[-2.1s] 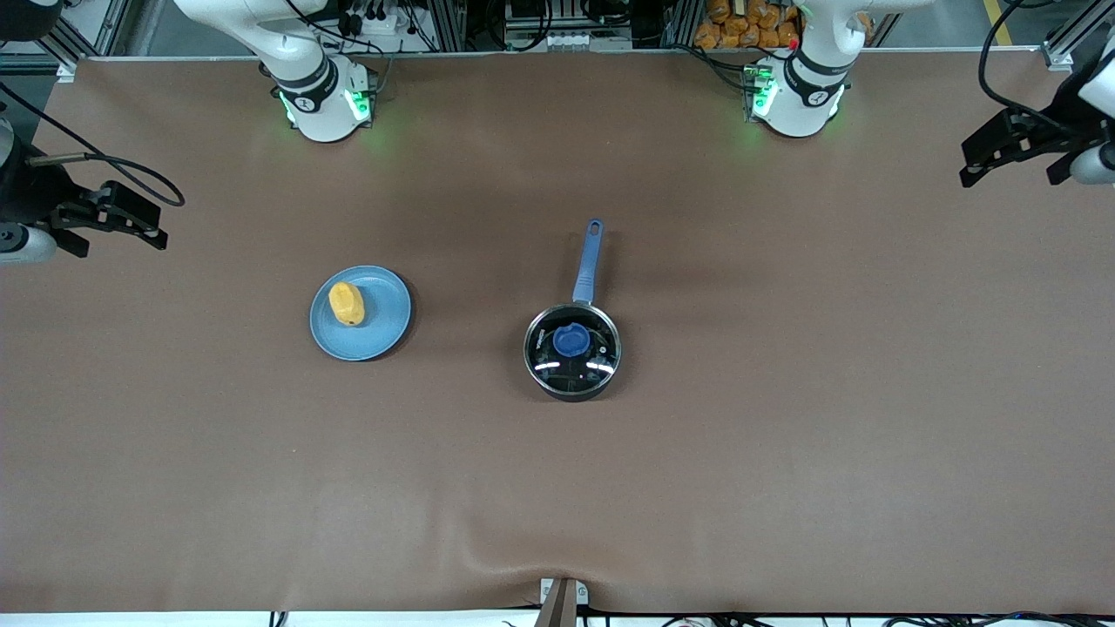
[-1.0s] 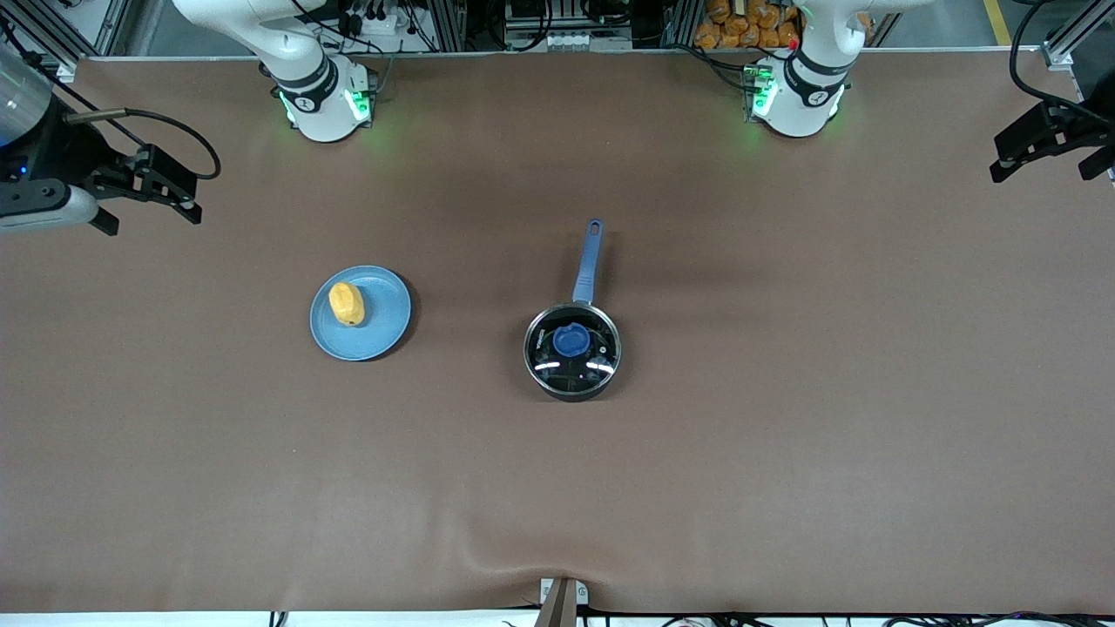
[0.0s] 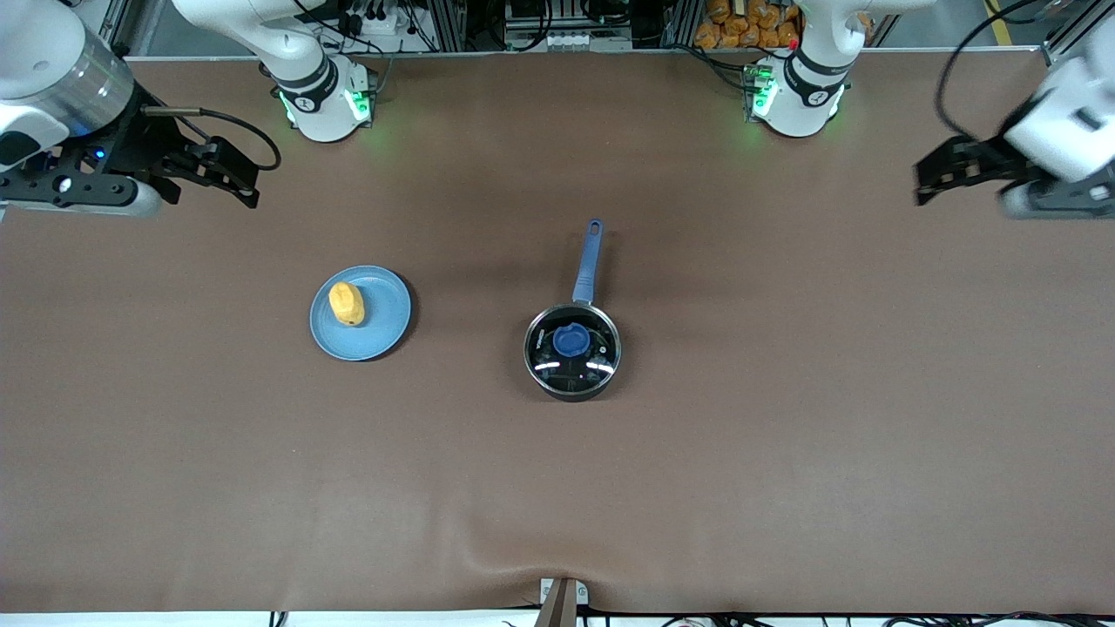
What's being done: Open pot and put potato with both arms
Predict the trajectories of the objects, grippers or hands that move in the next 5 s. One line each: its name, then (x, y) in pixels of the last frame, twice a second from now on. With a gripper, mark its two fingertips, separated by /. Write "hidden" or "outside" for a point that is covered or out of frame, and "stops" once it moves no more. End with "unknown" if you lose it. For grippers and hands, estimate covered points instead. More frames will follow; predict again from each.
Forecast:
glass lid with blue knob: (571, 350) (571, 350) (571, 350) (571, 350) (571, 350) (571, 350) (571, 350) (571, 350) (582, 350) (609, 349) (762, 354)
robot's left gripper: (922, 200)/(999, 200) (757, 266)/(825, 266) (615, 316)/(672, 306) (578, 349)/(629, 333) (561, 356)/(610, 340) (554, 355)/(602, 340) (547, 349)/(595, 335) (548, 348)/(594, 335) (553, 347)/(587, 338) (558, 340)/(595, 329) (751, 353)/(791, 339)
robot's right gripper: (182, 198)/(255, 201) (123, 204)/(195, 210) (107, 206)/(178, 213) (108, 209)/(179, 216) (112, 211)/(182, 218) (113, 212)/(183, 220) (110, 213)/(180, 221) (112, 215)/(181, 223) (110, 215)/(179, 224) (120, 226)/(188, 234) (170, 252)/(232, 254)

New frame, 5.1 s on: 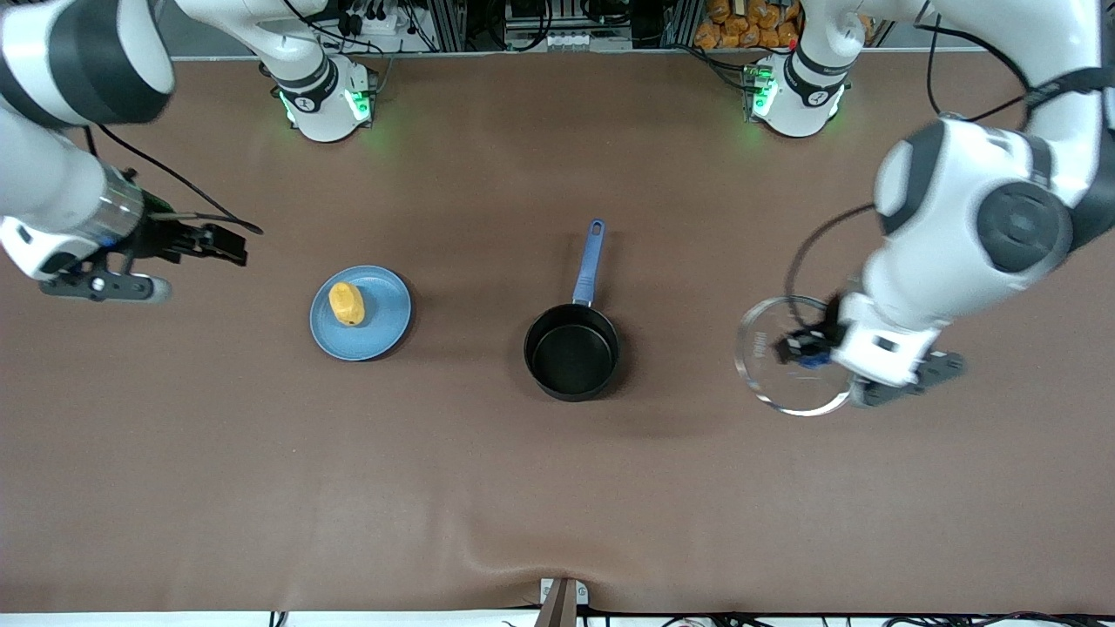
glass lid with blue knob: (796, 355) (850, 374) (821, 369) stops
yellow potato: (347, 303) (347, 303) (347, 303) (347, 304) (347, 307) (346, 310) (345, 311) (363, 306) (399, 299) (513, 304) (559, 318)
robot's left gripper: (783, 358)/(823, 344) (841, 379)/(871, 364) (813, 373)/(842, 359) (840, 377)/(884, 358) (943, 289)/(1003, 268) (955, 258)/(1019, 239) (971, 256)/(1038, 243) (969, 247)/(1037, 235) (977, 243)/(1045, 231) (977, 241)/(1045, 229) (978, 231)/(1048, 221)
robot's right gripper: (181, 257)/(242, 259) (254, 287)/(307, 287) (297, 312)/(344, 310) (303, 317)/(348, 308) (308, 317)/(352, 308) (313, 312)/(356, 303) (331, 307)/(355, 303) (320, 302)/(346, 296) (387, 289)/(417, 288) (509, 297)/(540, 301) (549, 315)/(577, 319)

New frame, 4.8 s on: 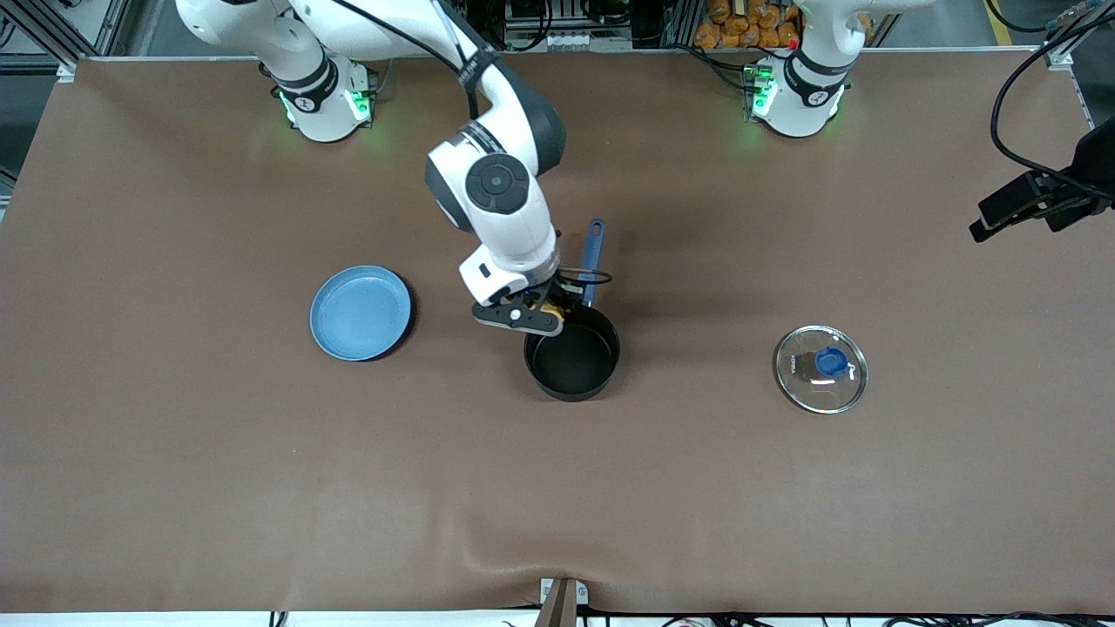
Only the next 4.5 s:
yellow potato: (549, 312) (569, 328) (568, 347) (569, 351) stops
robot's left gripper: (977, 236)/(1047, 225) (980, 229)/(1051, 219) (980, 227)/(1052, 219) (996, 226)/(1069, 219) (1005, 226)/(1082, 217) (1005, 225)/(1082, 217) (1005, 225)/(1083, 217) (1004, 225)/(1082, 216) (1001, 218)/(1079, 210) (985, 195)/(1063, 190)
robot's right gripper: (533, 307)/(562, 312) (556, 325)/(584, 329) (553, 344)/(580, 346) (556, 351)/(584, 352) (553, 348)/(597, 350) (499, 321)/(555, 327) (334, 271)/(393, 277) (183, 247)/(250, 247) (99, 251)/(166, 249) (98, 247)/(164, 245)

